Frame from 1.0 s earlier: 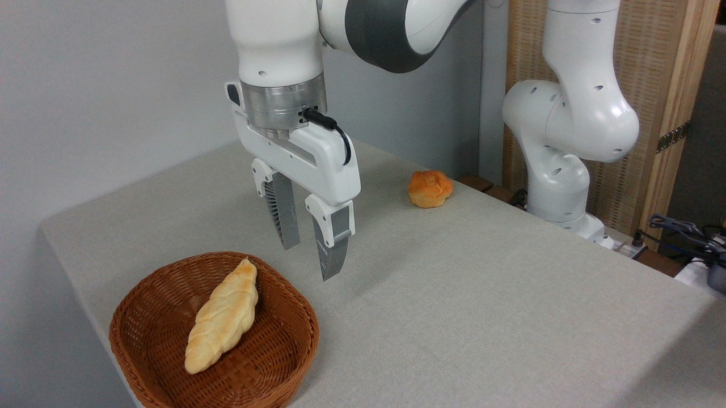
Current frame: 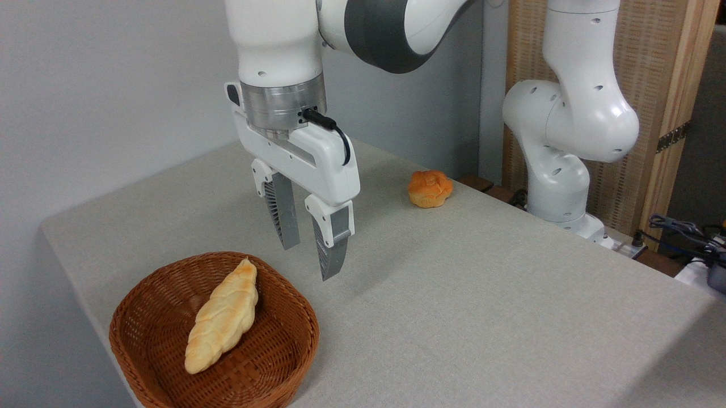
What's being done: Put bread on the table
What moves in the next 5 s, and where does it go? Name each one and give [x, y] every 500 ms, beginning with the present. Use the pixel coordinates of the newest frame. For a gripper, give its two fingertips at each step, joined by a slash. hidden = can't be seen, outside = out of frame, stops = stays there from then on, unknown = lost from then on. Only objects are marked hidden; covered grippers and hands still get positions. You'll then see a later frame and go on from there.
long braided bread loaf: [223, 316] [223, 316] [223, 316] [223, 317] [222, 318] [221, 318] [219, 318] [218, 318] [217, 318] [209, 321] [211, 318]
robot gripper: [292, 247]/[331, 278] [267, 247]/[310, 276] [237, 261]/[288, 283] [219, 276]/[270, 294] [208, 287]/[256, 305] [203, 294]/[246, 311] [205, 296]/[241, 310] [206, 297]/[237, 309] [210, 298]/[232, 307] [205, 297]/[223, 305] [207, 288]/[228, 296]

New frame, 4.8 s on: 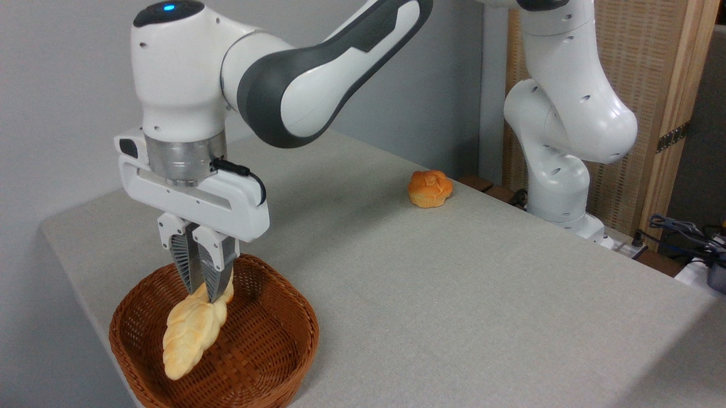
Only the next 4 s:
long braided bread loaf: [197, 324] [230, 308] [273, 286] [314, 269] [349, 257] [362, 263] [372, 265] stops
robot gripper: [194, 295]/[214, 303] [227, 278]/[247, 286] [276, 254]/[290, 263] [317, 241]/[331, 251] [349, 231]/[365, 243] [344, 227]/[367, 250] [339, 224]/[369, 256] [301, 229]/[332, 263] [286, 247]/[324, 277]

